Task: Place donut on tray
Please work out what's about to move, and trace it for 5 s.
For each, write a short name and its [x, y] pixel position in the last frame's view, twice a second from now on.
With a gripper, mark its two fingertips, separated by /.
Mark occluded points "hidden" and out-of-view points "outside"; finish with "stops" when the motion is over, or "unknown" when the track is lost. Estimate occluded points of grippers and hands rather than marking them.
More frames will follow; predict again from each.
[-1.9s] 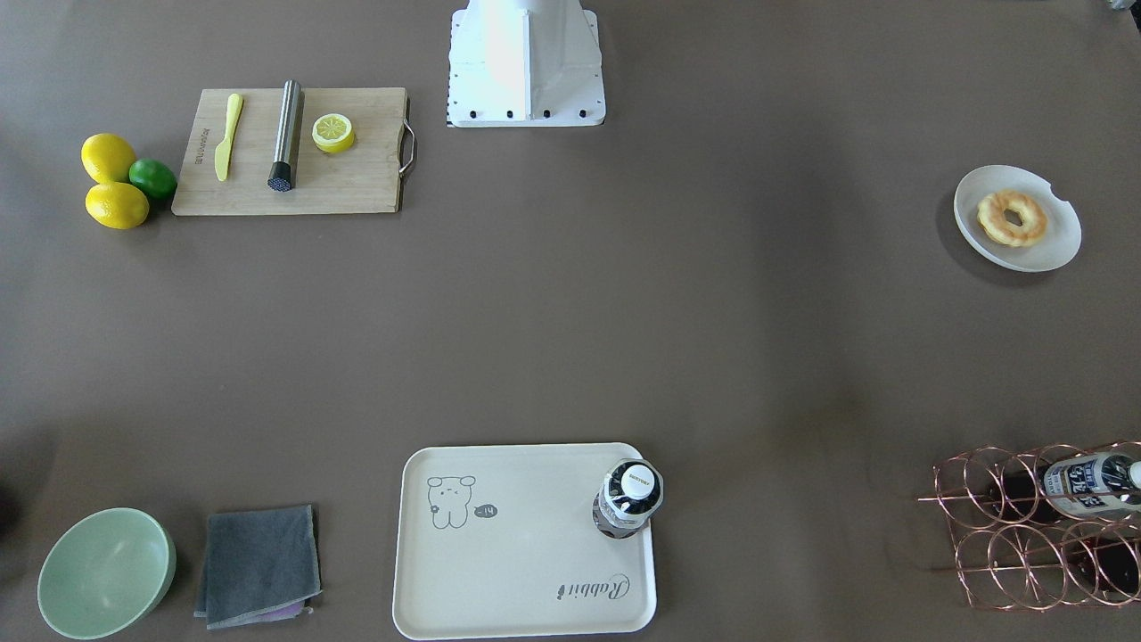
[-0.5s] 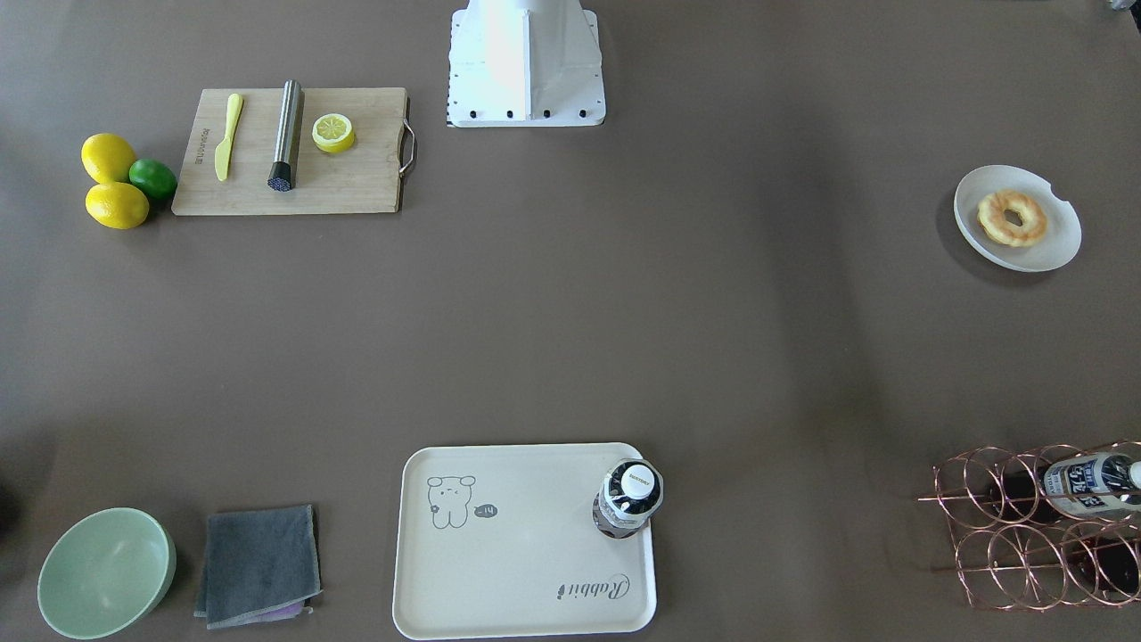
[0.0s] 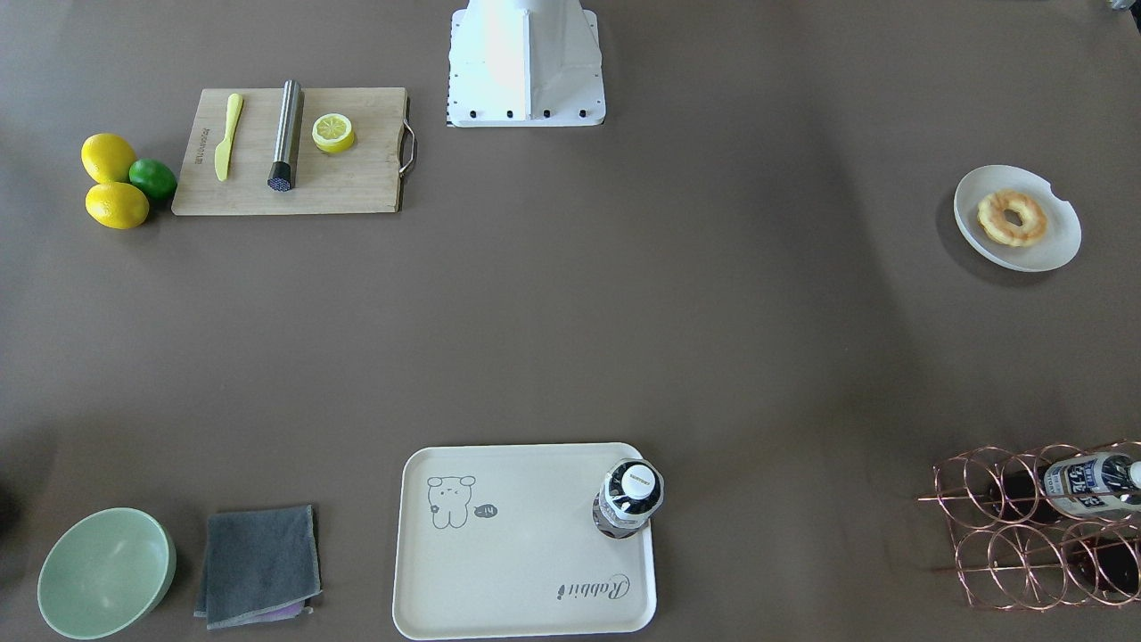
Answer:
white plate: [1016, 218] [1016, 218] [1016, 218] [1016, 218] [1016, 218] [1016, 218] [1016, 218] [967, 213] [912, 207] [858, 202] [747, 201]
golden ring donut: [1011, 218] [1011, 218] [1011, 218] [1011, 218] [1011, 218] [1011, 218] [1011, 218] [962, 213] [909, 207] [856, 202] [747, 201]
robot's left gripper: outside outside outside outside/[1126, 216] outside/[1105, 218] [1116, 231]/[1098, 223] [1101, 227]/[1100, 226] [1087, 223]/[1086, 223] [1050, 214]/[1049, 213] [938, 202]/[937, 201] [825, 206]/[823, 206]
robot's right gripper: outside outside outside outside outside outside outside outside outside [54, 288]/outside [225, 265]/[166, 264]

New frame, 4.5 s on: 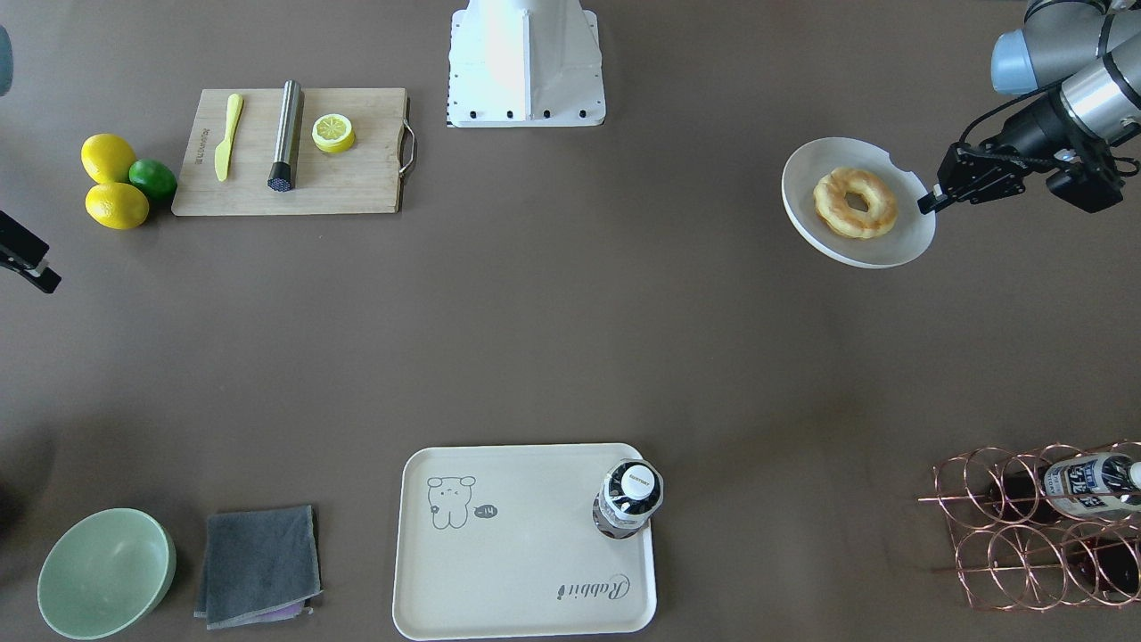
white plate: [858, 202] [747, 201] [636, 200] [533, 199] [514, 195] [494, 191] [483, 188] [478, 198] [465, 224] [464, 292] [476, 396]
golden ring donut: [856, 202] [747, 201] [638, 200] [537, 199] [517, 195] [498, 191] [487, 188] [482, 198] [469, 224] [470, 291] [481, 394]
robot's left gripper: [938, 202]/[937, 201] [825, 206]/[823, 206] [651, 193]/[650, 192] [580, 181]/[578, 181] [569, 178]/[568, 178] [567, 176]/[565, 176] [567, 174]/[565, 174] [572, 169]/[564, 168] [647, 175]/[587, 163] [752, 191]/[680, 173] [788, 182]/[715, 163]
robot's right gripper: [54, 288]/outside [225, 265]/[166, 264] [360, 190]/[299, 192] [409, 165]/[352, 167] [430, 164]/[380, 163] [425, 171]/[401, 169] [421, 169]/[413, 168] [416, 165]/[415, 165] [405, 176]/[404, 176] [378, 262]/[377, 261] [405, 414]/[404, 413]

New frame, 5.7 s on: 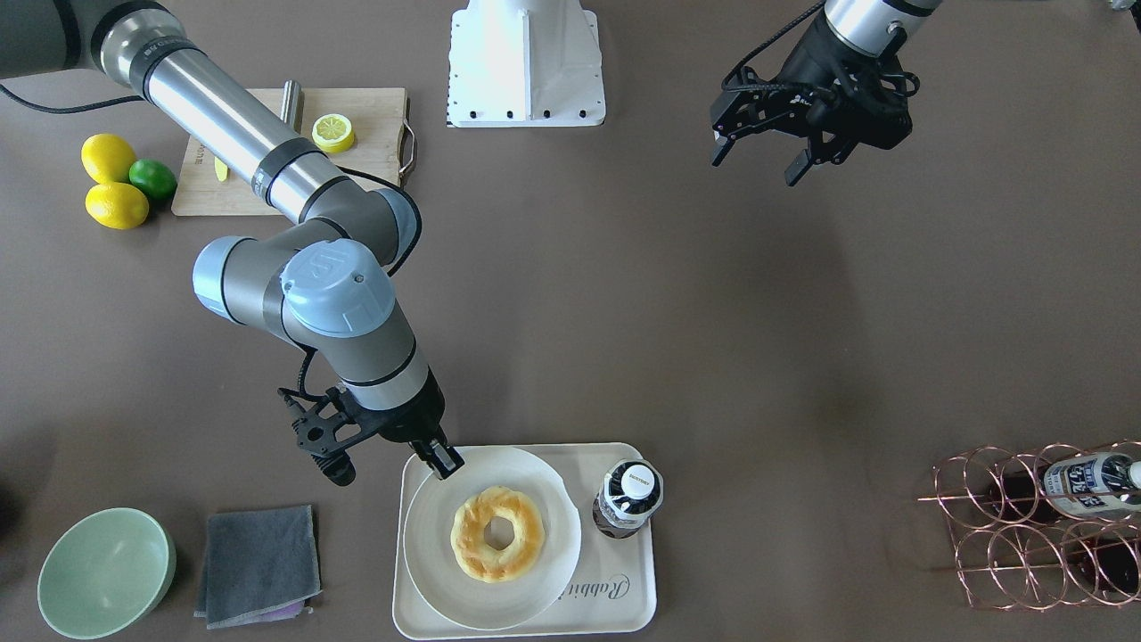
robot's left gripper: [800, 169]/[727, 150] [804, 173]/[732, 153] [930, 199]/[854, 177] outside/[1093, 229] outside outside outside outside outside stops
robot's right gripper: [459, 488]/[456, 484] [465, 500]/[429, 469] [306, 457]/[245, 426] [17, 362]/outside outside outside outside outside outside outside outside

